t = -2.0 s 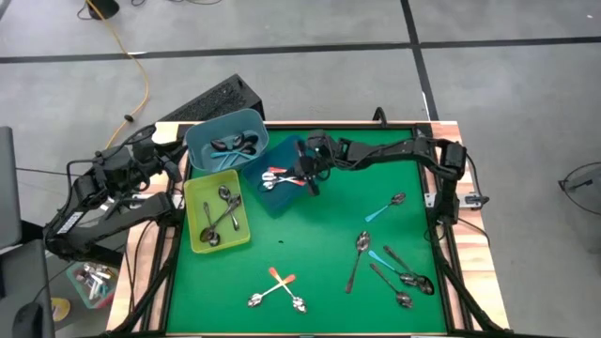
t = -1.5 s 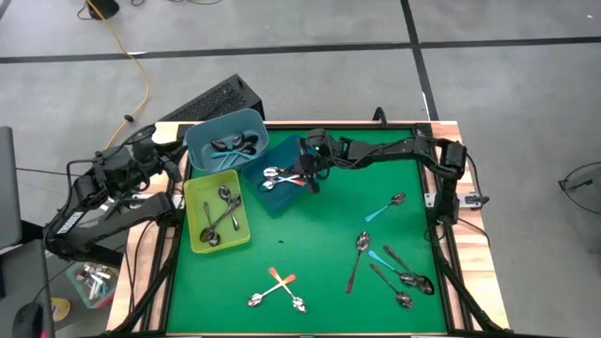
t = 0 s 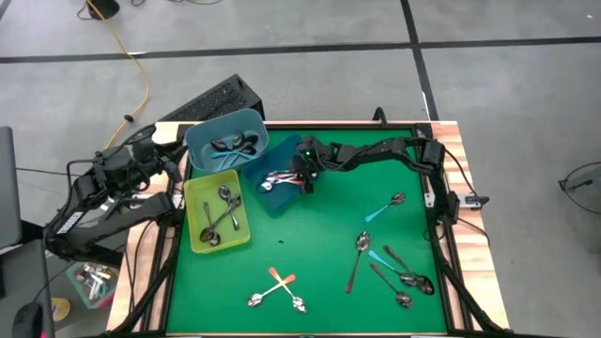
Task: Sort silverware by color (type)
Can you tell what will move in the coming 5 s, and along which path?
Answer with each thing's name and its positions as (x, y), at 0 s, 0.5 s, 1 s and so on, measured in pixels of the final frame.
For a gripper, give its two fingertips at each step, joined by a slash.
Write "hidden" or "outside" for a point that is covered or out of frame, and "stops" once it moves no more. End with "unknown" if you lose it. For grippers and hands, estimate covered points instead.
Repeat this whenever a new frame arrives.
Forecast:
robot's left gripper: (182, 143)/(187, 146) (182, 143)/(187, 146) (182, 143)/(187, 147) (187, 149)/(191, 153) (191, 160)/(195, 164) stops
robot's right gripper: (288, 174)/(287, 171) (286, 174)/(286, 167) (289, 163)/(289, 154) (328, 161)/(332, 152) (347, 213)/(347, 203) (371, 228)/(378, 221) (369, 225)/(377, 221) (364, 231)/(371, 226) (362, 235)/(368, 229) (360, 237)/(365, 231) (363, 235)/(363, 234)

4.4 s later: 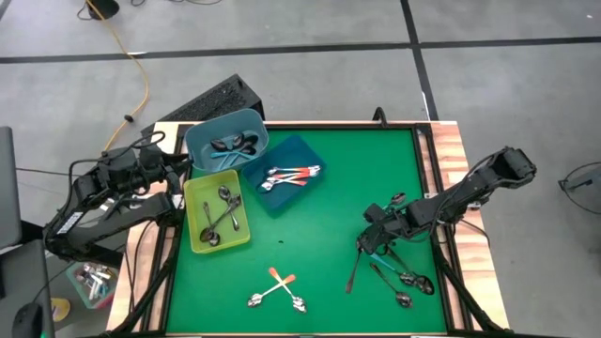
long gray metal spoon: (358, 259) (356, 260) (359, 259) (337, 238) (307, 214) (263, 209) (224, 208) (216, 214) stops
robot's right gripper: (360, 237)/(366, 231) (363, 236)/(364, 234) (358, 227)/(358, 227) (340, 206)/(340, 206) (323, 181)/(323, 181) (275, 170)/(275, 170) (224, 171)/(224, 171) (213, 179)/(213, 179) (219, 183)/(219, 183) (218, 184)/(220, 180) (217, 172)/(219, 166)

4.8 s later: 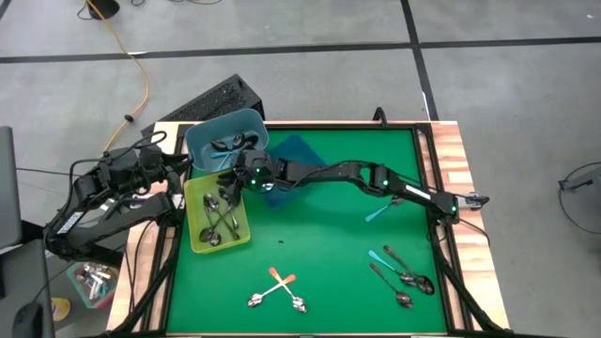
robot's right gripper: (216, 181)/(218, 176) (240, 159)/(243, 153) (316, 161)/(319, 154) (360, 184)/(366, 178) (358, 228)/(363, 223) (308, 257)/(310, 249) (345, 253)/(350, 248) (367, 263)/(372, 257) (391, 245)/(398, 241) (390, 224)/(396, 220) (392, 250)/(398, 246)

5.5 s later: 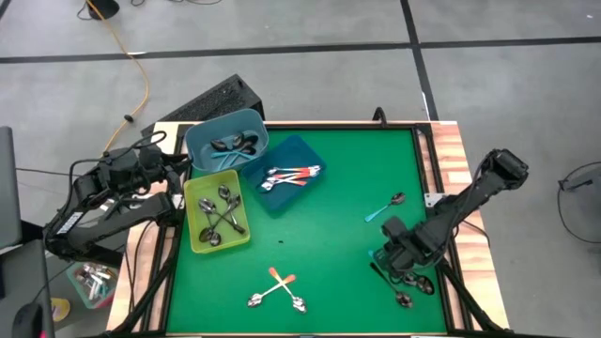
large dark metal spoon: (411, 272) (411, 272) (411, 272) (411, 272) (411, 272) (411, 272) (411, 273) (397, 264) hidden (334, 209) (284, 187)
robot's right gripper: (389, 248)/(395, 244) (387, 246)/(394, 242) (388, 252)/(393, 247) (391, 256)/(396, 251) (391, 256)/(397, 251) (395, 258)/(401, 254) (397, 256)/(398, 255) (397, 241)/(397, 240) (377, 216)/(378, 216) (329, 196)/(329, 196) (286, 170)/(286, 170)

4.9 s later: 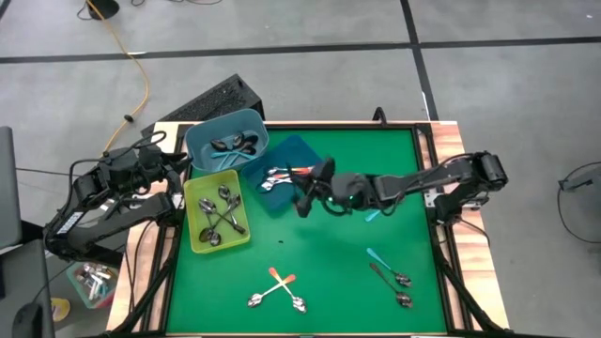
large dark metal spoon: (293, 186) (249, 192) (233, 202) (218, 213) (218, 214) (222, 214) (225, 213) (227, 212) (227, 213) (224, 217) (222, 219)
robot's right gripper: (291, 175)/(291, 175) (253, 177)/(253, 177) (213, 203)/(213, 203) (210, 204)/(210, 204) (212, 205)/(212, 205) (215, 205)/(215, 205) (217, 203)/(217, 203) (220, 200)/(220, 199) (221, 201)/(221, 198) (221, 202)/(222, 196) (221, 190)/(222, 183)

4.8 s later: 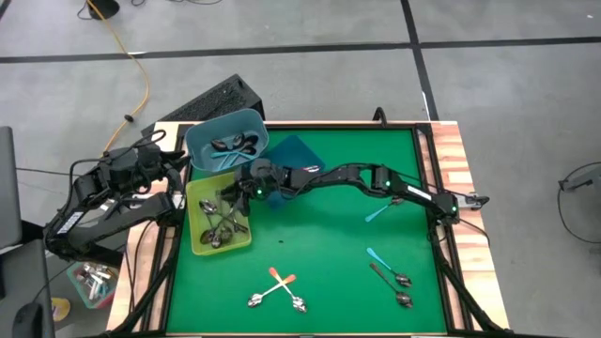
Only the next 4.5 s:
robot's right gripper: (221, 198)/(222, 191) (248, 186)/(249, 178) (318, 193)/(318, 184) (357, 201)/(358, 192) (333, 220)/(334, 212) (329, 238)/(330, 230) (362, 209)/(365, 202) (392, 199)/(400, 197) (387, 187)/(397, 182) (396, 194)/(408, 186)

